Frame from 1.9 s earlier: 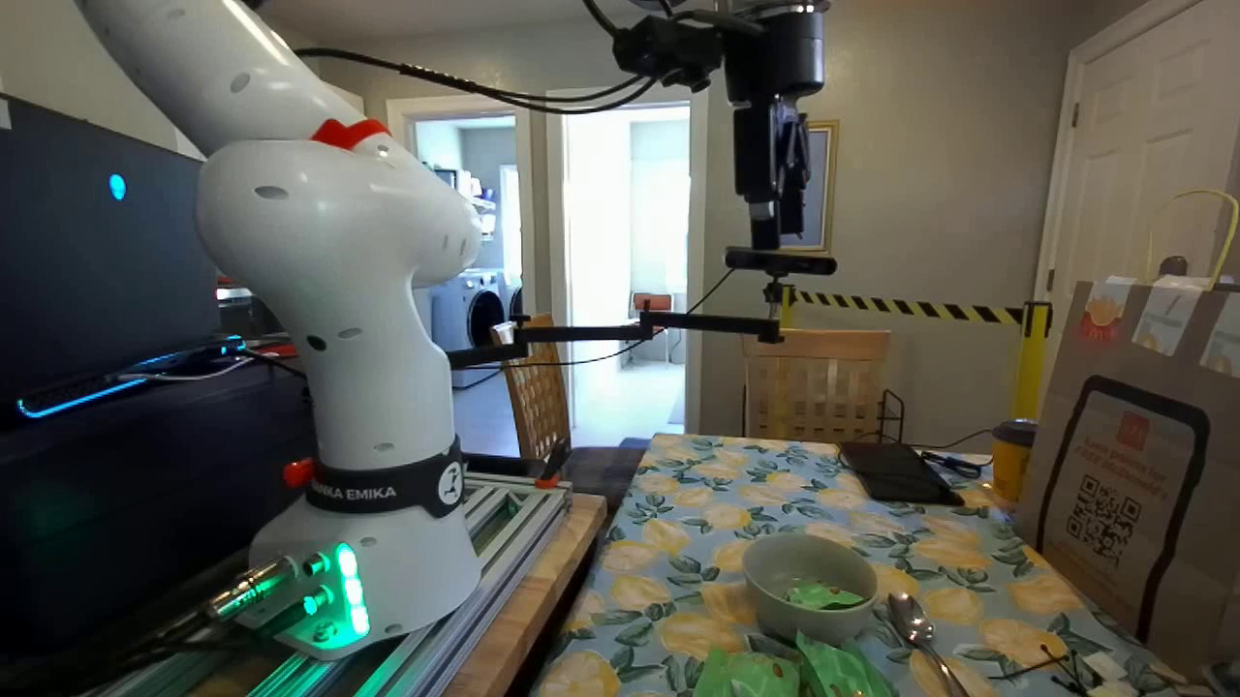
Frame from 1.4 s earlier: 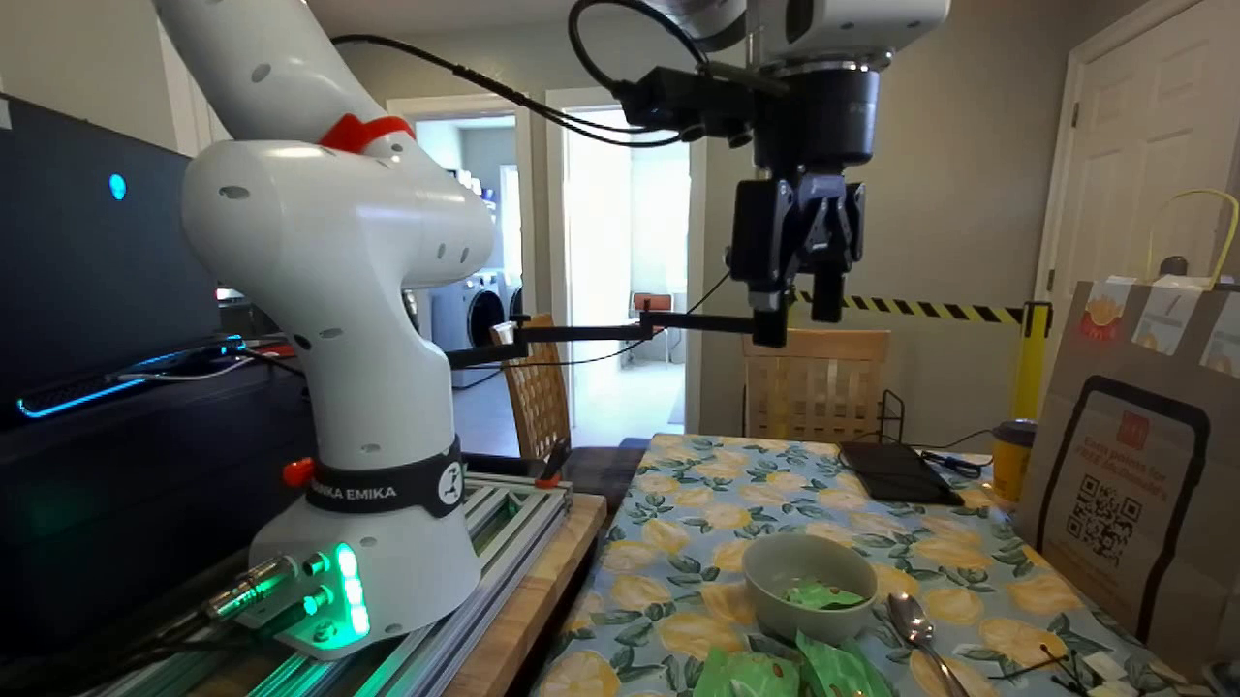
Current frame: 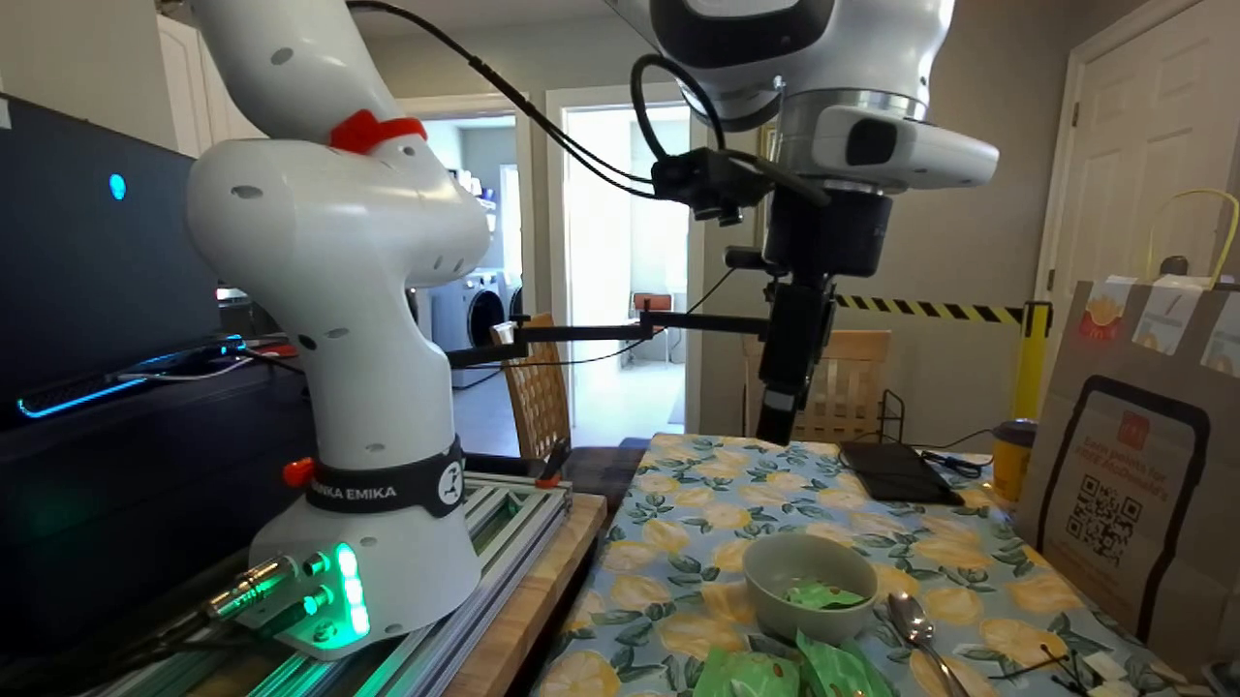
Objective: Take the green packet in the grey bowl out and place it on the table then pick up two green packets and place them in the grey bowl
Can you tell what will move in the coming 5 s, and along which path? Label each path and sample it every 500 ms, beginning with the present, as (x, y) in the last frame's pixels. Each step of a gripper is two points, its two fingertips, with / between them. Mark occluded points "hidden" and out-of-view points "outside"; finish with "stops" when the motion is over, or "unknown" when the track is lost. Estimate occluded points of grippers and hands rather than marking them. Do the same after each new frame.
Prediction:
gripper: (774, 439)/(791, 407) (812, 473)/(786, 446) (826, 505)/(776, 475) (844, 508)/(789, 478) (865, 535)/(799, 500) (858, 558)/(790, 518) (864, 567)/(796, 525) (849, 581)/(787, 536) (848, 595)/(788, 546) (842, 610)/(783, 560) (824, 616)/(791, 586)

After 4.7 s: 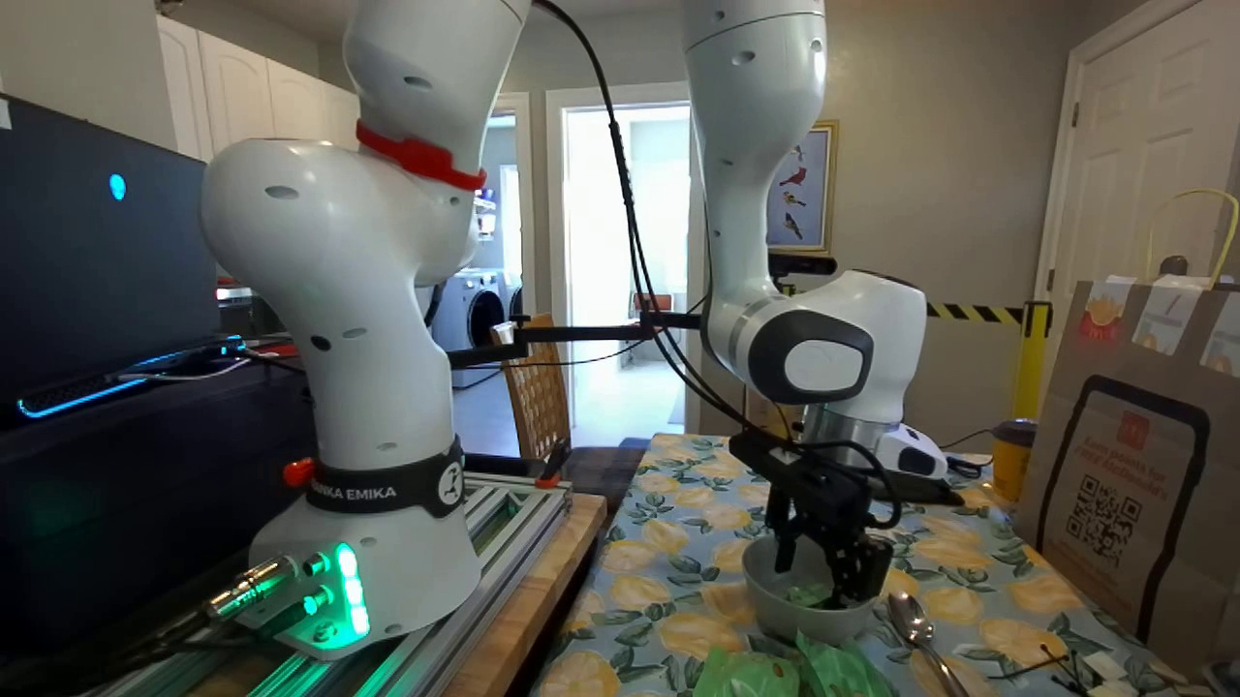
green packet: (816, 596) (816, 596) (817, 568) (839, 560) (872, 569) (845, 682) hidden hidden hidden hidden hidden
gripper: (834, 616)/(784, 571) (820, 611)/(799, 592) (828, 582)/(808, 565) (832, 549)/(817, 533) (869, 580)/(859, 559) outside/(844, 674) outside outside/(832, 691) outside/(865, 614) (857, 677)/(882, 601) (829, 661)/(865, 593)

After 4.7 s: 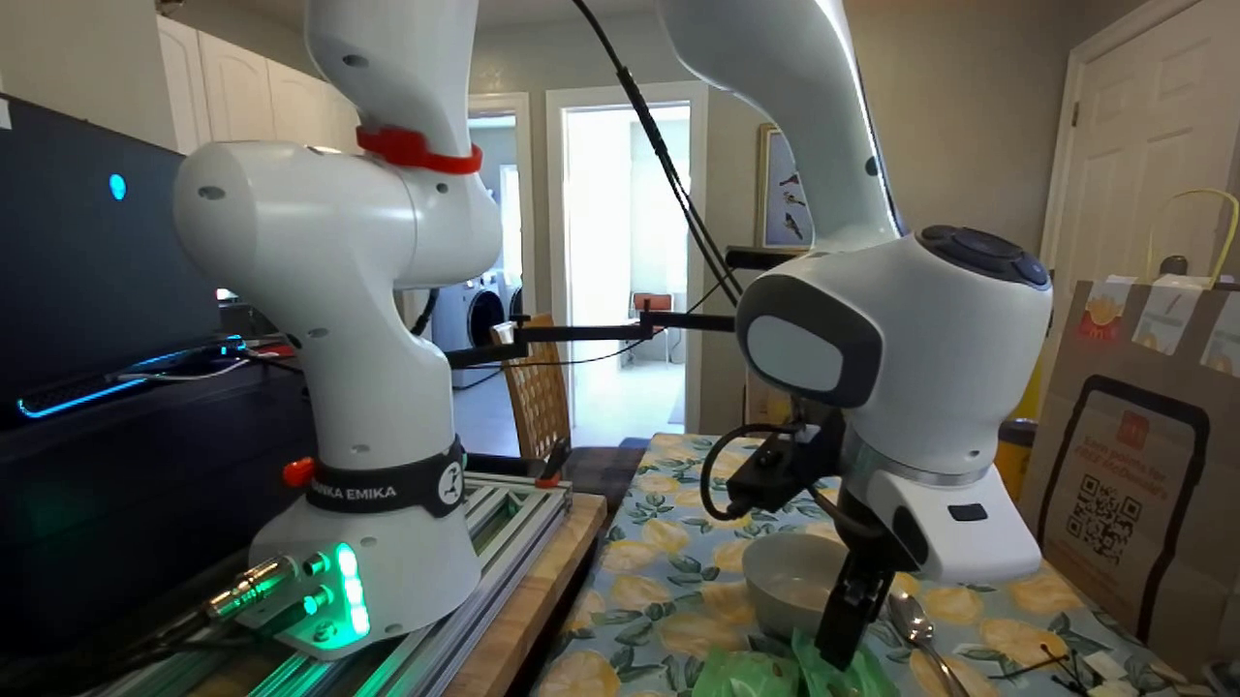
green packet: (843, 672) (843, 672) (843, 672) (843, 672) (841, 670) (835, 663) (816, 640) (814, 617) (834, 660) (838, 668) (839, 670)
gripper: (833, 659)/(867, 589) (824, 678)/(870, 613) (828, 679)/(879, 622) (829, 688)/(877, 635) (834, 688)/(857, 660) (838, 671)/(849, 656) (812, 639)/(820, 625) (810, 615)/(816, 602) (795, 573)/(799, 542) (807, 582)/(822, 537) (828, 642)/(880, 586)

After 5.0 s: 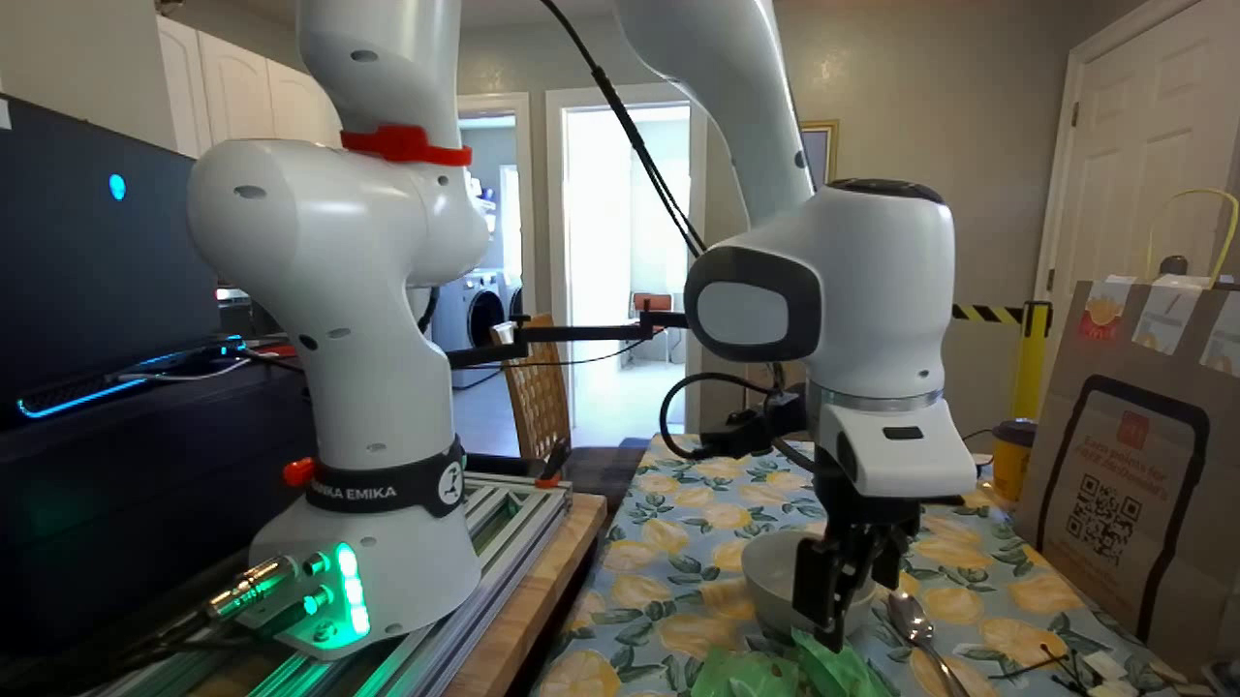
green packet: hidden hidden hidden hidden (858, 693) (826, 684) (852, 660) (861, 624) (851, 577) (848, 549) (844, 539)
green packet: (839, 670) (840, 672) (841, 674) (841, 674) (829, 654) (786, 625) (792, 592) (801, 553) (787, 517) (785, 497) (784, 491)
gripper: (828, 642)/(880, 586) (835, 661)/(892, 607) outside/(856, 657) outside/(857, 682) (823, 678)/(836, 661) (783, 644)/(794, 630) (805, 612)/(811, 598) (815, 572)/(819, 559) (804, 535)/(804, 524) (802, 510)/(801, 501) (802, 503)/(799, 494)

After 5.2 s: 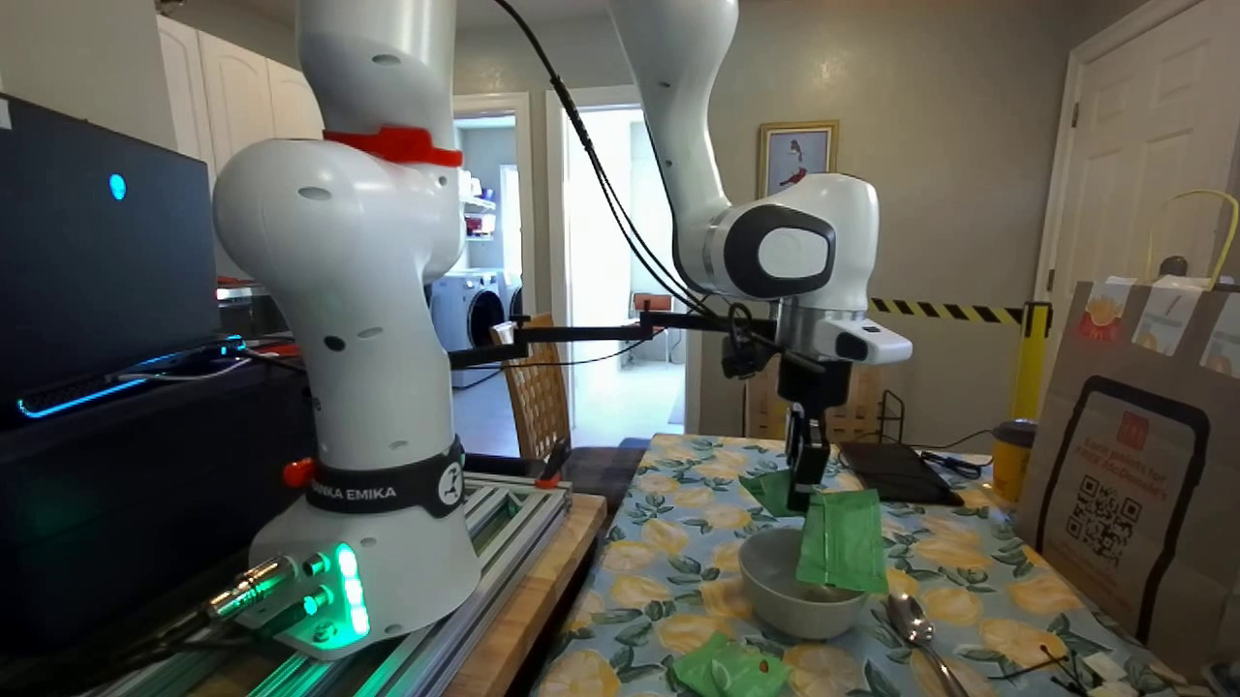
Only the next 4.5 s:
green packet: (843, 540) (835, 553) (833, 570) (831, 587) stops
green packet: (783, 494) (774, 508) (778, 538) (782, 569) stops
gripper: (798, 507)/(796, 498) (789, 523)/(786, 513) (779, 540)/(777, 530) (785, 556)/(779, 529) (790, 558)/(782, 519) (785, 534)/(769, 502) (819, 483)/(796, 456) (851, 453)/(826, 422) (831, 450)/(815, 419) unknown

